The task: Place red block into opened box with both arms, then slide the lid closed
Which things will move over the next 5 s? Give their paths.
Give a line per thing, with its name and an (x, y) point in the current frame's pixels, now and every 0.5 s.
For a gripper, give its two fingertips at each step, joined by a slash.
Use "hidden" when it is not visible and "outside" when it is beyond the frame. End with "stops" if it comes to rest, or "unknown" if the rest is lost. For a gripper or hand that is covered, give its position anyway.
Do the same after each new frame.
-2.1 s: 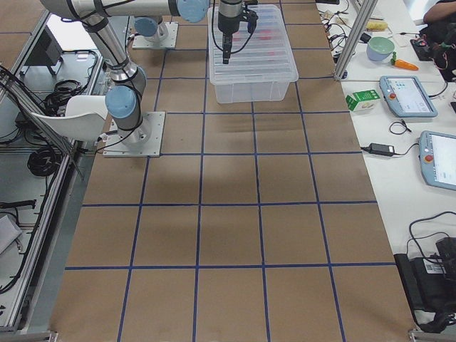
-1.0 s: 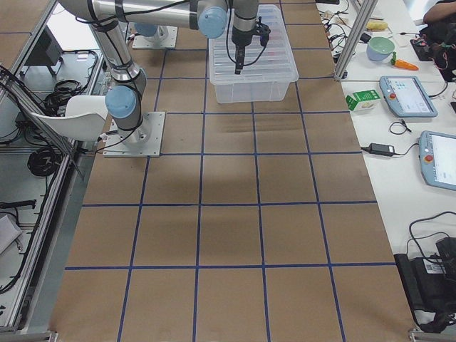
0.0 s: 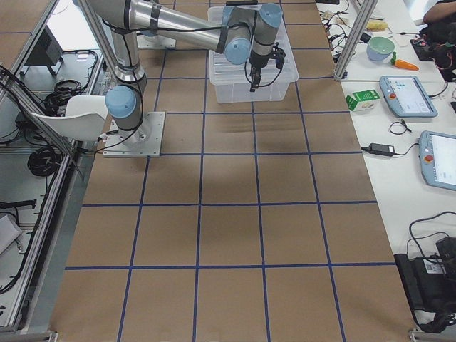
clear plastic box lid: (249, 42) (249, 45) (250, 48) (251, 52) (252, 57) (252, 62) stops
robot's left gripper: outside outside outside (244, 3)/(248, 9) (241, 9)/(246, 15) (244, 10)/(249, 17) (246, 13)/(251, 19) (248, 15)/(252, 19) (252, 12)/(254, 15) outside/(256, 2) outside
robot's right gripper: (252, 77)/(252, 91) (256, 81)/(257, 96) (258, 87)/(259, 102) (260, 94)/(260, 110) (261, 101)/(261, 116) (261, 107)/(261, 123) (263, 108)/(263, 124) (262, 104)/(262, 120) (249, 83)/(248, 99) (238, 72)/(235, 88) (233, 60)/(230, 75)

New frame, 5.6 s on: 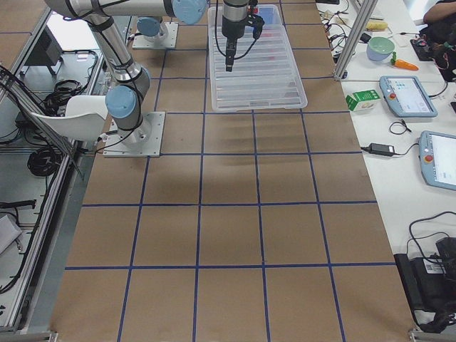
red block: (255, 11) hidden hidden hidden hidden hidden hidden hidden (265, 34) stops
robot's left gripper: (251, 9)/(252, 13) (248, 23)/(248, 26) (246, 28)/(246, 31) (245, 33)/(246, 36) (244, 36)/(244, 40) (243, 36)/(244, 41) (245, 30)/(246, 38) (250, 15)/(251, 23) outside outside outside
robot's right gripper: (231, 56)/(229, 71) (231, 56)/(229, 71) (231, 54)/(229, 69) (230, 51)/(229, 66) (230, 51)/(229, 66) (230, 51)/(229, 66) (230, 51)/(229, 66) (230, 51)/(229, 66) (233, 55)/(232, 70) (240, 73)/(242, 89) (252, 99)/(256, 116)

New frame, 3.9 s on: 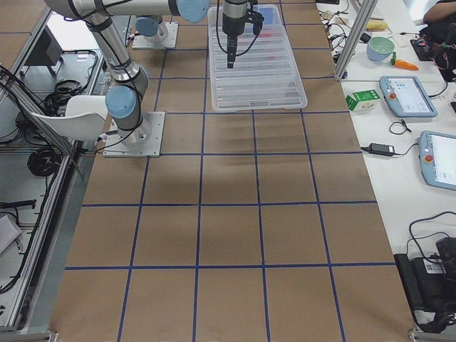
clear plastic box lid: (253, 66) (253, 66) (253, 66) (253, 66) (253, 66) (253, 64) (252, 59) (252, 53) (251, 49) (250, 46) (250, 44)
robot's left gripper: outside/(250, 4) outside outside outside stops
robot's right gripper: (231, 54)/(231, 68) (239, 69)/(240, 85) (250, 95)/(254, 112) (259, 111)/(264, 128) (260, 115)/(265, 132) (258, 114)/(262, 131) (259, 107)/(262, 123) (259, 102)/(261, 118) (259, 96)/(260, 111) (258, 92)/(260, 108) (258, 90)/(260, 105)

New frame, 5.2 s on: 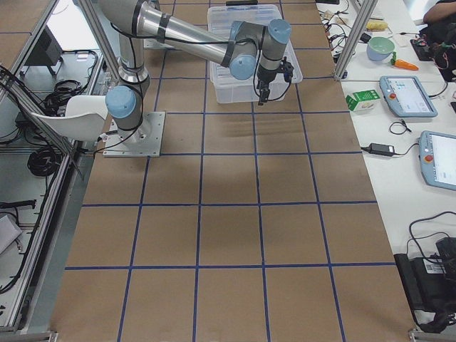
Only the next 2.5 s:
robot's right gripper: (259, 90)/(260, 105) (260, 86)/(262, 101) (253, 74)/(254, 89) (240, 54)/(239, 69) (231, 50)/(229, 63) (231, 50)/(229, 64)

